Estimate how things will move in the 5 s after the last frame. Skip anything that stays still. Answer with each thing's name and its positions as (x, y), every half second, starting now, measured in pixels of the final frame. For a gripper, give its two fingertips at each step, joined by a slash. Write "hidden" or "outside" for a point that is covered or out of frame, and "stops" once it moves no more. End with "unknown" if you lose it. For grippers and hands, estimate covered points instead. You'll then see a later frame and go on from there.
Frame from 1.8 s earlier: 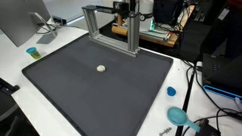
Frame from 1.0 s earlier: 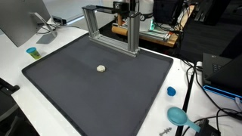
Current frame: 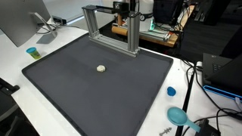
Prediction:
gripper: outside outside outside (113, 0)/(125, 2) (113, 4)/(125, 7) (114, 5)/(124, 7) (115, 4)/(125, 6) (116, 5)/(123, 7) (116, 5)/(123, 7) (115, 3)/(121, 5) (116, 4)/(123, 6)

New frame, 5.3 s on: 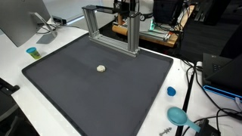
wooden roller with black grip block: (121, 18) (112, 16) (91, 14) (87, 21) (90, 28) (94, 49) (96, 54) (96, 56) (95, 57) stops
gripper: (116, 5)/(122, 6) (108, 1)/(115, 3) outside (81, 3)/(87, 5) (84, 13)/(90, 15) (88, 35)/(96, 37) (90, 40)/(98, 42) (90, 44)/(97, 46) (89, 45)/(96, 47) stops

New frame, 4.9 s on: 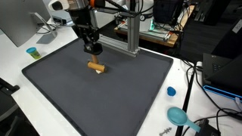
wooden roller with black grip block: (95, 57) (95, 57) (95, 57) (95, 57) (94, 60) (93, 62) (93, 59) (94, 54) (95, 56) stops
gripper: (88, 46)/(95, 48) (88, 46)/(94, 47) (89, 45)/(95, 47) (88, 46)/(95, 48) (87, 48)/(94, 50) (85, 50)/(92, 52) (80, 50)/(87, 52) (86, 41)/(94, 43) (88, 48)/(96, 49) stops

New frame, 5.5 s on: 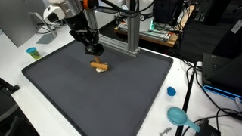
wooden roller with black grip block: (96, 57) (96, 55) (96, 53) (96, 53) (97, 56) (96, 58) (97, 57) (97, 57) (101, 55) (101, 52) (98, 56)
gripper: (89, 47)/(96, 48) (94, 48)/(101, 49) (92, 46)/(99, 47) (89, 41)/(95, 43) (90, 45)/(96, 47) (88, 47)/(95, 49) (89, 47)/(95, 48) (89, 47)/(95, 49) (93, 48)/(99, 49) (93, 41)/(100, 43) (92, 43)/(98, 46)

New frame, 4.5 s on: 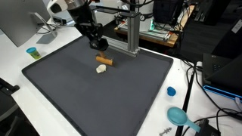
wooden roller with black grip block: (101, 52) (99, 56) (99, 57) (99, 57) (98, 57) (99, 56) (102, 55) (103, 56) (102, 56) stops
gripper: (93, 42)/(100, 43) (92, 43)/(98, 46) (93, 44)/(99, 47) (93, 46)/(99, 48) (92, 46)/(97, 48) (91, 46)/(97, 48) (95, 47)/(101, 49) (95, 47)/(101, 49) (94, 47)/(100, 49) (93, 48)/(99, 50) (92, 49)/(98, 51)

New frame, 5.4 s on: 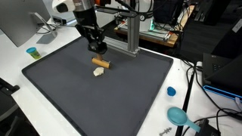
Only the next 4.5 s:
wooden roller with black grip block: (99, 55) (94, 58) (92, 60) (94, 59) (97, 58) (97, 57) (97, 61) (99, 61) (101, 58) (104, 57)
gripper: (92, 44)/(99, 46) (85, 46)/(92, 49) (84, 49)/(91, 52) (85, 49)/(92, 52) (90, 50)/(96, 52) (89, 47)/(97, 49) (89, 49)/(96, 50) (92, 50)/(99, 52) (94, 49)/(101, 49) (96, 48)/(103, 49)

